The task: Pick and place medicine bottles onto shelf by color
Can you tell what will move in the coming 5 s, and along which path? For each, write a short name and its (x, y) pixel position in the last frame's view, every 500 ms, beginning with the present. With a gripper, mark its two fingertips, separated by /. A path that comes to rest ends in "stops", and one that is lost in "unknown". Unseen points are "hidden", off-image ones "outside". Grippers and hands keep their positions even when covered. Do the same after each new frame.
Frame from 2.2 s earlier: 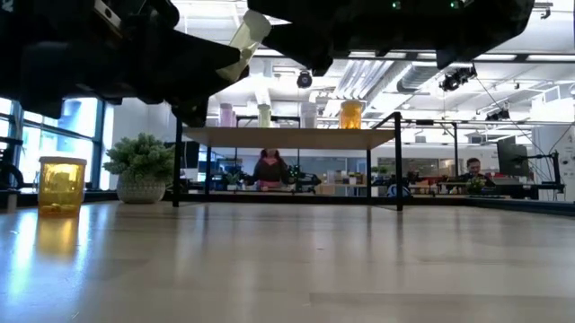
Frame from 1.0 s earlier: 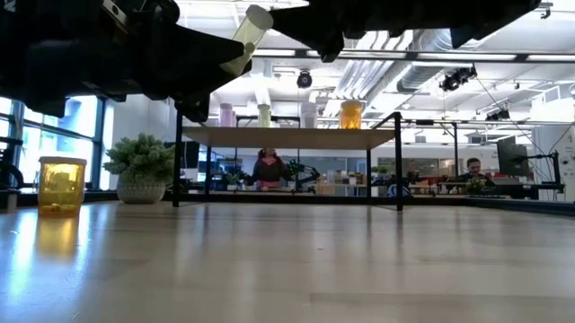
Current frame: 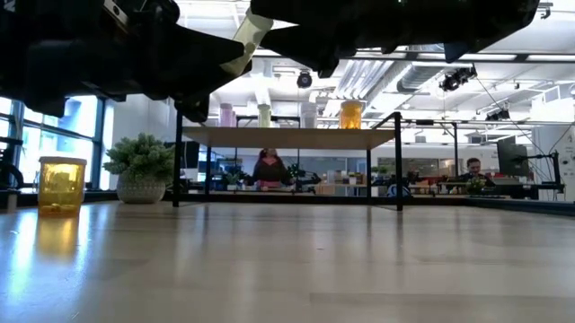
pale green medicine bottle: (246, 42) (247, 47) (247, 50) (247, 53) (250, 54) (258, 40) (263, 54) (267, 75) (266, 89) (265, 102) (263, 112)
robot's left gripper: (251, 64)/(246, 54) (253, 67)/(248, 57) (254, 70)/(250, 60) (256, 77)/(248, 60) (246, 81)/(237, 64) (233, 67)/(221, 48) (225, 73)/(208, 53) stops
robot's right gripper: (250, 9)/(253, 39) (247, 22)/(250, 40) (248, 27)/(249, 39) (248, 30)/(249, 43) (249, 42)/(251, 54) (262, 15)/(265, 26) (269, 34)/(274, 40) (268, 77)/(273, 83) (261, 77)/(267, 82) (257, 102)/(262, 106) (258, 106)/(264, 109)

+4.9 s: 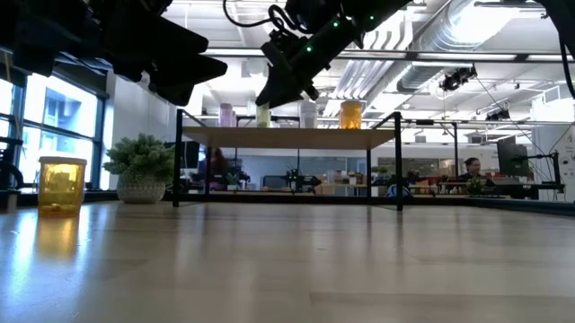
robot's right gripper: (258, 106)/(264, 109) (258, 106)/(264, 109) (258, 106)/(266, 110) (255, 87)/(263, 92) (268, 71)/(274, 77) (309, 76)/(310, 82) (392, 59)/(390, 68) (485, 35)/(478, 54) outside outside outside

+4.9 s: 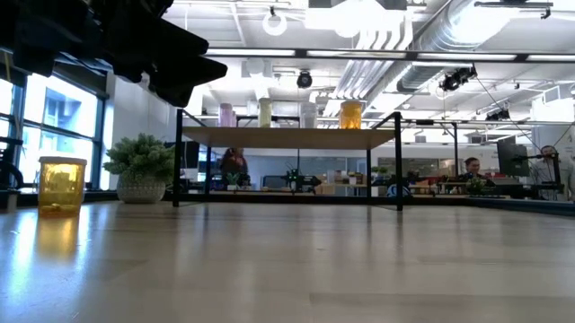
clear bottle with pink label: hidden hidden hidden hidden hidden hidden hidden hidden hidden (543, 113) (438, 74)
robot's right gripper: outside outside outside outside outside outside outside outside outside outside (433, 60)/(422, 70)

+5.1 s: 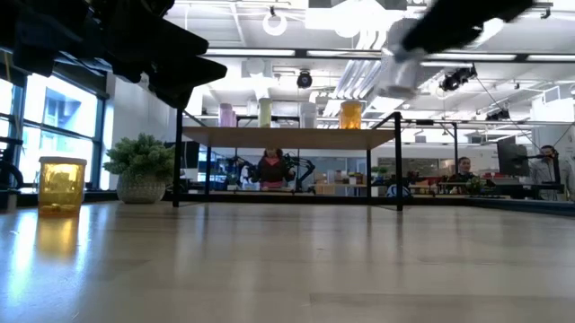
clear bottle with pink label: (402, 61) (351, 26) (337, 2) (321, 61) (305, 93) (310, 102) (311, 109) (312, 113) stops
robot's right gripper: (404, 51)/(398, 60) (348, 17)/(351, 27) outside (315, 52)/(323, 58) (299, 89)/(307, 93) (303, 97)/(312, 101) (306, 110)/(315, 113) (304, 110)/(316, 114) (305, 94)/(318, 99) (318, 73)/(330, 81) (357, 106)/(362, 108)

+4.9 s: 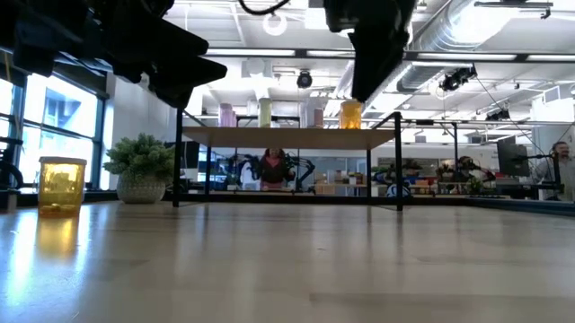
robot's left gripper: (227, 72)/(211, 52) (227, 72)/(210, 51) (234, 85)/(221, 55) (238, 65)/(227, 41) (175, 43)/(140, 2) (86, 102)/(70, 71) (23, 168)/(33, 156) (33, 180)/(58, 181) (54, 192)/(80, 201) (58, 199)/(81, 210) (62, 200)/(79, 208)
robot's right gripper: (353, 97)/(359, 101) (390, 112)/(392, 110) (448, 77)/(450, 75) (453, 29)/(458, 29) stops

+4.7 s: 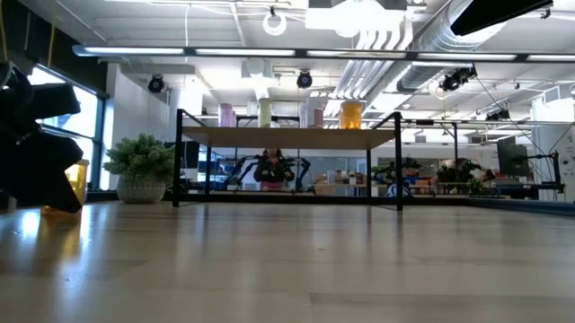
orange medicine bottle: (64, 188) (59, 183) (59, 172) (87, 144) (140, 125) (211, 68) (264, 34) (297, 31) (310, 32) stops
robot's left gripper: (60, 199)/(81, 209) (61, 201)/(77, 209) (60, 193)/(67, 204) (92, 161)/(89, 172) (146, 162)/(138, 171) (231, 117)/(221, 108) (276, 85)/(274, 70) (309, 76)/(316, 61) (323, 66)/(333, 46) (328, 69)/(338, 51) (329, 70)/(338, 51)
robot's right gripper: (453, 30)/(459, 32) (453, 31)/(459, 32) (458, 38)/(463, 40) (448, 45)/(451, 47) (428, 64)/(424, 69) outside outside outside/(289, 11) outside/(290, 15) outside/(292, 17) outside/(294, 24)

